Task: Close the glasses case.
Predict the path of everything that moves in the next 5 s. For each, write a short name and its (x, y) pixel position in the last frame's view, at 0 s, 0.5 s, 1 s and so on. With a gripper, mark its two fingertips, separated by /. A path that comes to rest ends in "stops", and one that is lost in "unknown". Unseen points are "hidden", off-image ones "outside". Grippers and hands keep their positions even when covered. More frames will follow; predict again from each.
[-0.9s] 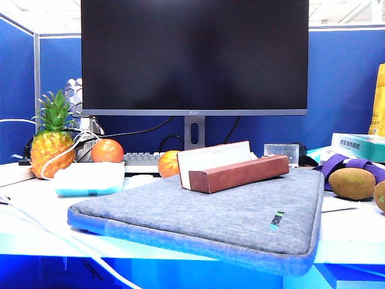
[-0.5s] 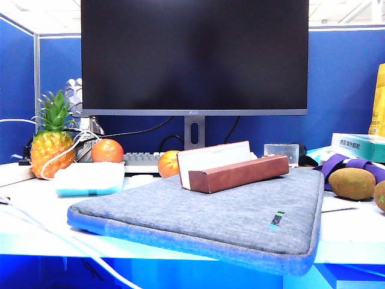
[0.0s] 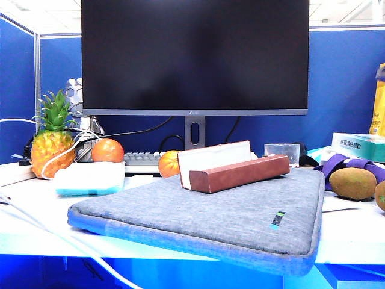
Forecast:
brown glasses case: (232, 167) (232, 167) (232, 167) (232, 167) (232, 167) (232, 167) (233, 166) (237, 172) stops
robot's left gripper: outside (47, 30)/(80, 22) (95, 80)/(121, 79) (143, 101)/(164, 99) (170, 129)/(188, 123) (175, 138)/(191, 129) (193, 161)/(210, 152) (225, 164)/(242, 153) (224, 137)/(244, 132) outside outside
robot's right gripper: outside (358, 24)/(358, 24) (283, 64)/(283, 64) (264, 109)/(264, 109) (266, 120)/(266, 120) (269, 124)/(269, 124) (268, 124)/(268, 124) (268, 124)/(268, 124) (268, 121)/(268, 121) (296, 71)/(296, 71) outside

